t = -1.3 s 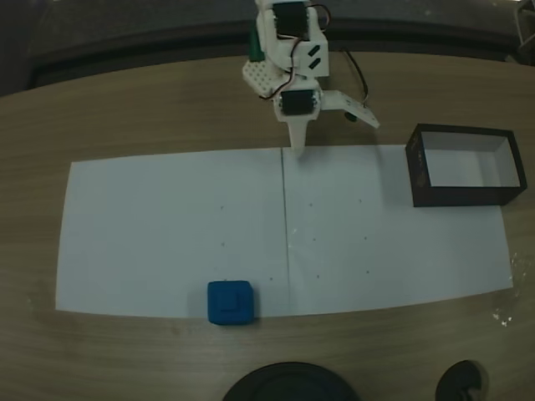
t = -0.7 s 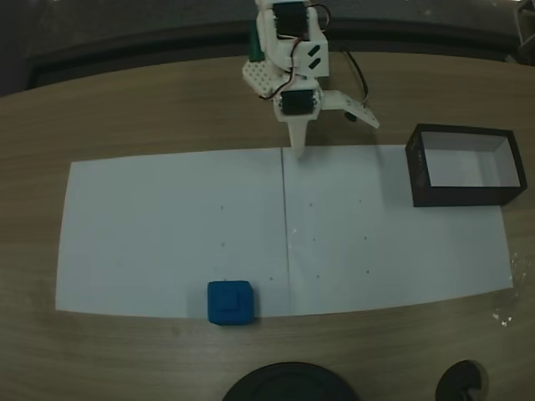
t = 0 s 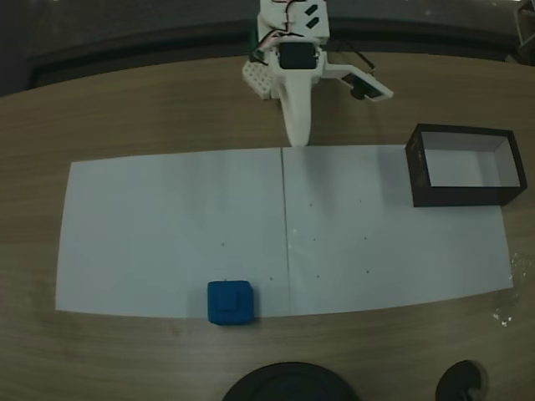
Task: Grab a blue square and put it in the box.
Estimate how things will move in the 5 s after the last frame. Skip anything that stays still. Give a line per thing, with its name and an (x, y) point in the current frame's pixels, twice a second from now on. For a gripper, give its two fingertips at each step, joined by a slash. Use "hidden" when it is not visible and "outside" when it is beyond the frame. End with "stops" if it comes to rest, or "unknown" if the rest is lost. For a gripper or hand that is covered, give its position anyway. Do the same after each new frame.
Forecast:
blue cube: (231, 302) (231, 302) (231, 302) (230, 299) (301, 274) (444, 147) (493, 106) (489, 133) (461, 162) (464, 162) (466, 161)
white robot gripper: (298, 144)/(299, 147) (254, 234)/(253, 244) (241, 277)/(239, 315) (235, 281)/(229, 321) (305, 266)/(305, 293) (436, 146)/(463, 151) (478, 104)/(514, 103) (475, 129)/(510, 133) (481, 111)/(507, 111) (359, 75)/(370, 75) (282, 80)/(283, 81)

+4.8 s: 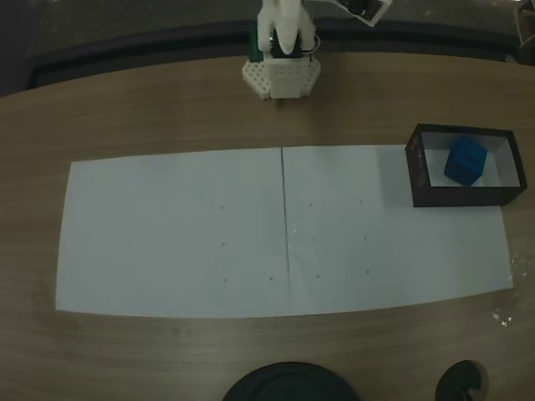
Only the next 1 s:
white robot gripper: (287, 53)/(288, 53) (276, 119)/(276, 123) (277, 160)/(277, 167)

